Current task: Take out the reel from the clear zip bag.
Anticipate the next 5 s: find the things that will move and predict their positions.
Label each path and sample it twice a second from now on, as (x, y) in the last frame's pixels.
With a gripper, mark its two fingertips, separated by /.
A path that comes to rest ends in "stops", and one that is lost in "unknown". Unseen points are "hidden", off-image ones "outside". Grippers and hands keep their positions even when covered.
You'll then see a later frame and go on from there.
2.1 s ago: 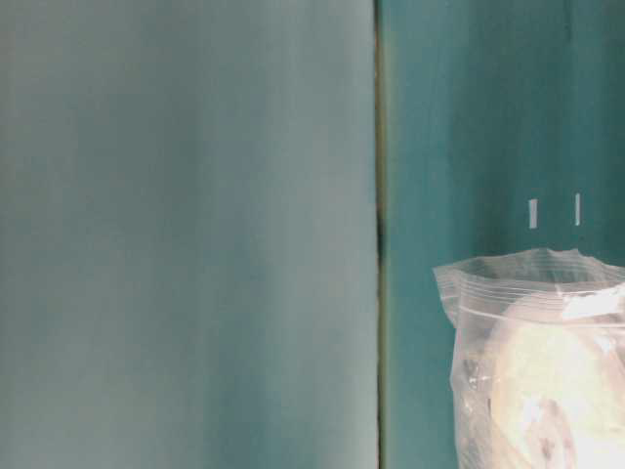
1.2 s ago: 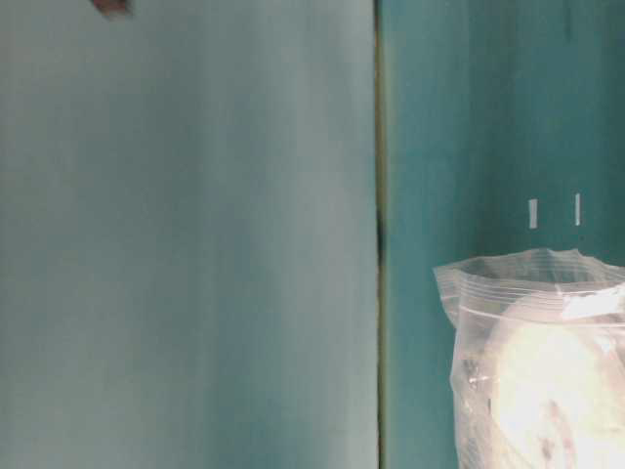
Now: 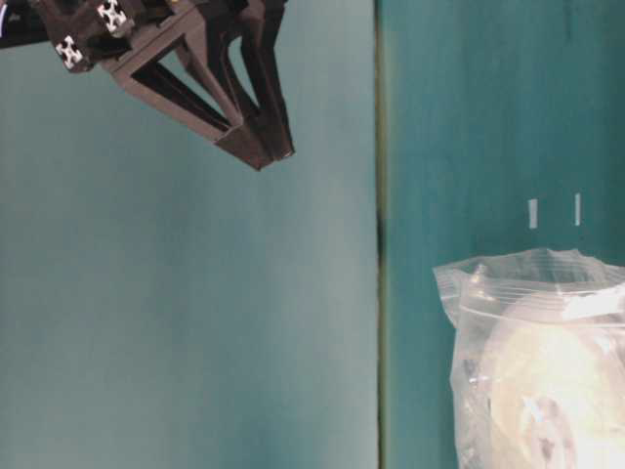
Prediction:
white component reel: (553, 436) (553, 436) (553, 436) (553, 434) (554, 424) (554, 409) (554, 393) (553, 394) (553, 400) (554, 409) (557, 421)
black robot gripper: (260, 169)/(289, 154) (261, 170)/(296, 151) (261, 171)/(296, 151) (268, 170)/(302, 150) (303, 163)/(334, 141) (374, 179)/(404, 146) (454, 202)/(484, 154) (489, 242)/(518, 190) (510, 287)/(539, 233) (524, 307)/(550, 260) (533, 308)/(553, 273)

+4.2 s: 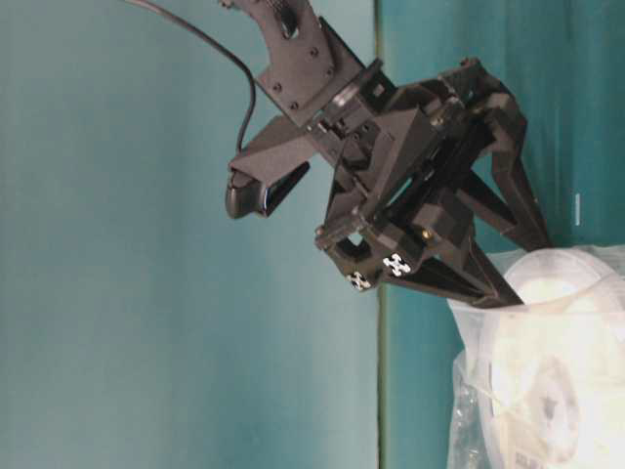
white component reel: (553, 403) (556, 414) (559, 426) (561, 438) (561, 399) (560, 361) (559, 316) (557, 255) (555, 209) (547, 159) (547, 123)
clear zip bag: (539, 363) (541, 367) (542, 371) (544, 375) (543, 373) (542, 371) stops
black robot gripper: (520, 307)/(548, 252) (528, 307)/(551, 265) (536, 308)/(555, 279) (545, 309)/(559, 292) (539, 267)/(550, 250) (533, 225)/(541, 209) (526, 180)/(533, 163) (520, 123)/(526, 105) (514, 81)/(519, 61) (497, 36)/(503, 16) (492, 4)/(498, 0)

